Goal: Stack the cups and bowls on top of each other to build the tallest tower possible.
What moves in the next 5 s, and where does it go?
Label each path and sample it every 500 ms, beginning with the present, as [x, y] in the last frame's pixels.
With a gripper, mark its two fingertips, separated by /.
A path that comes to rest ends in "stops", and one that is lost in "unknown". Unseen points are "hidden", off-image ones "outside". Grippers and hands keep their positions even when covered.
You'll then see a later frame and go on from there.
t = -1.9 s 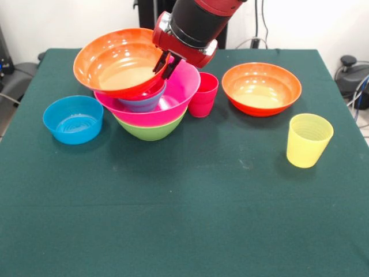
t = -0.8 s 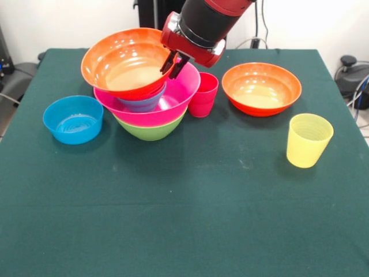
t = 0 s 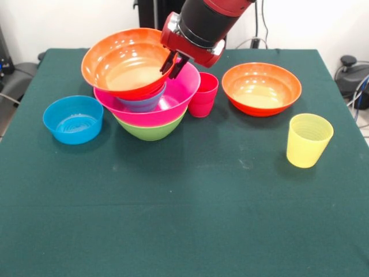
orange bowl: [129, 63] [132, 66] [138, 67] [141, 65] [137, 65] [133, 68] [131, 70] stops
gripper: [169, 77]/[169, 77] [172, 80]/[172, 80] [180, 80]/[180, 80] [180, 78]/[180, 78] [177, 77]/[177, 77] [173, 80]/[173, 80] [168, 84]/[168, 84] [165, 84]/[165, 84] stops

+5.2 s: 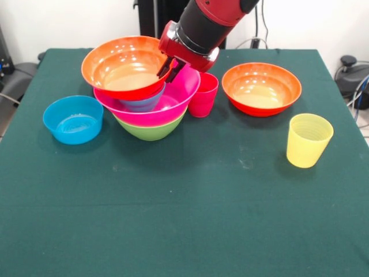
orange bowl: [129, 68] [131, 66] [132, 65] [137, 65] [141, 65] [143, 66] [143, 66] [140, 66] [124, 65] [120, 63] [124, 66]
gripper: [166, 81]/[166, 81] [167, 77]/[167, 77] [168, 77]/[168, 77] [173, 78]/[173, 78] [178, 79]/[177, 79] [187, 84]/[169, 75] [185, 84]/[168, 75] [176, 83]/[158, 73] [159, 73]/[141, 62] [152, 68]/[133, 57] [159, 71]/[140, 60]

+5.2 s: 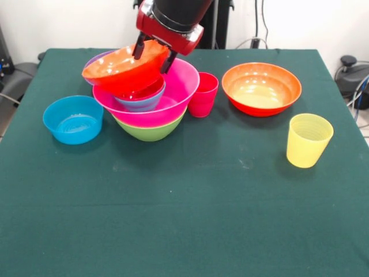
orange bowl: [126, 67] [131, 73] stops
gripper: [161, 72]/[141, 61] [166, 74]/[145, 63] [171, 73]/[150, 62] [173, 72]/[153, 61] [184, 75]/[163, 65] [204, 81]/[182, 70] [221, 84]/[197, 74] [246, 90]/[222, 81] [261, 107]/[237, 98] [274, 125]/[252, 116] [281, 121]/[261, 110]

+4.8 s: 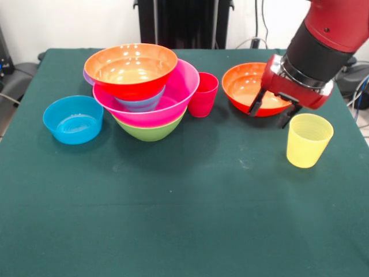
gripper: [278, 127]/[257, 117] [282, 113]/[261, 101] [280, 102]/[260, 90] [278, 99]/[259, 84] [289, 99]/[273, 82] [292, 106]/[277, 90] [283, 112]/[269, 96] [279, 114]/[266, 98] [281, 115]/[268, 99] [280, 118]/[267, 102] [279, 126]/[266, 111]

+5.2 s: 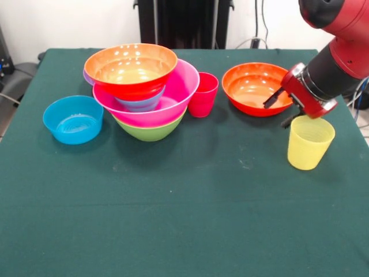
gripper: [281, 126]/[268, 111] [287, 124]/[274, 109] [288, 123]/[275, 109] [285, 119]/[272, 105] [284, 112]/[272, 98] [288, 109]/[275, 94] [290, 115]/[277, 101] [290, 116]/[277, 102] [288, 114]/[275, 100] [282, 112]/[270, 99] [282, 110]/[269, 97]

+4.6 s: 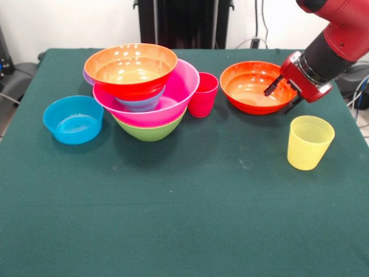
orange bowl: [259, 87] [258, 87] [253, 84] [252, 83] [252, 83] [254, 83] [261, 78] [272, 68] [276, 56] [278, 40] [274, 27]
gripper: [282, 111]/[269, 98] [282, 111]/[269, 98] [275, 106]/[275, 106] [274, 104]/[274, 104] [275, 103]/[275, 103] [278, 102]/[278, 102] [289, 96]/[289, 96] [300, 83]/[300, 83] [305, 71]/[305, 71] [306, 54]/[306, 54] [303, 41]/[303, 41]

